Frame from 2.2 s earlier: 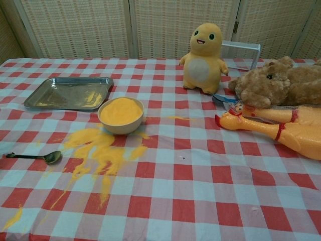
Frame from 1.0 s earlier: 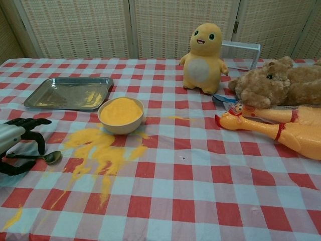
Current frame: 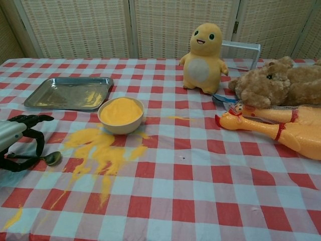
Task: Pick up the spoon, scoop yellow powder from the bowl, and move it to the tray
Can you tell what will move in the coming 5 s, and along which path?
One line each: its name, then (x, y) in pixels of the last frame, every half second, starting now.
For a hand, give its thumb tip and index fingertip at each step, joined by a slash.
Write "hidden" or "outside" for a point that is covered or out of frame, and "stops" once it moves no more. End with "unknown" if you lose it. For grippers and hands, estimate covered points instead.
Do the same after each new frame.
dark metal spoon: (38, 158) (38, 158) (36, 157) (39, 141) (53, 114) (96, 104) (114, 109) (119, 112) (119, 112) (118, 114) (114, 118)
five-fingered robot hand: (39, 158)/(39, 156) (39, 159)/(40, 155) (37, 159)/(40, 155) (41, 143)/(42, 139) (54, 115)/(55, 112) (95, 105)/(96, 102) (112, 108)/(117, 103) (111, 103)/(120, 99) (97, 96)/(108, 97) (85, 101)/(97, 107) (82, 111)/(93, 119)

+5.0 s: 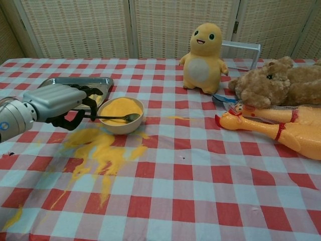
dark metal spoon: (114, 118) (114, 120) (118, 121) stops
five-fingered robot hand: (82, 111)/(93, 119) (84, 124)/(94, 133) (95, 128)/(105, 136) (101, 129)/(113, 127) (95, 135)/(107, 122) (98, 142)/(108, 124) (119, 143)/(126, 127) (119, 141)/(123, 132) (118, 138)/(121, 132) stops

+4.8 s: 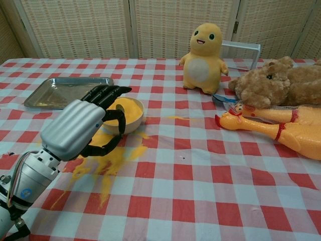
dark metal spoon: (120, 119) (120, 121) (119, 120) (117, 120) (114, 118) (112, 117) (110, 116) (107, 114) (106, 103) (110, 98) (117, 99)
five-fingered robot hand: (120, 136)/(122, 132) (119, 136)/(121, 132) (116, 134)/(119, 130) (113, 132)/(117, 126) (107, 128)/(111, 122) (101, 123)/(104, 118) (98, 122)/(101, 117) (94, 114)/(96, 111) (95, 95)/(98, 92) (98, 89)/(101, 86) (107, 88)/(109, 84)

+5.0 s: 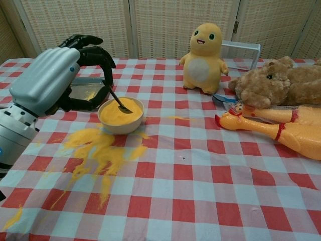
dark metal spoon: (117, 99) (111, 110) (107, 98) (112, 93) (112, 110) (113, 102) (115, 89) (114, 90) (114, 95) (111, 103) (108, 101)
five-fingered robot hand: (107, 88)/(109, 84) (101, 97)/(103, 94) (97, 83)/(99, 80) (100, 78)/(102, 75) (100, 95)/(102, 92) (98, 86)/(100, 83) (98, 74)/(100, 71) (97, 75)/(99, 72) (97, 83)/(100, 80) (94, 93)/(97, 90) (93, 85)/(95, 82)

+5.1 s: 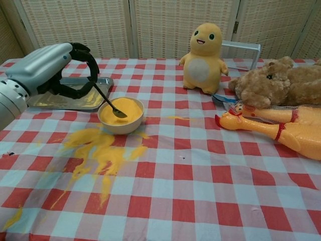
dark metal spoon: (108, 101) (110, 89) (111, 96) (109, 104) (112, 106) (109, 106) (107, 98) (107, 89) (104, 91) (101, 76) (70, 65)
five-fingered robot hand: (92, 83)/(94, 80) (94, 73)/(96, 70) (95, 81)/(97, 77) (93, 87)/(95, 84) (95, 90)/(97, 87) (91, 89)/(94, 86) (87, 81)/(89, 78) (85, 73)/(88, 70) (80, 74)/(82, 71) (75, 60)/(78, 56) (48, 52)/(50, 49)

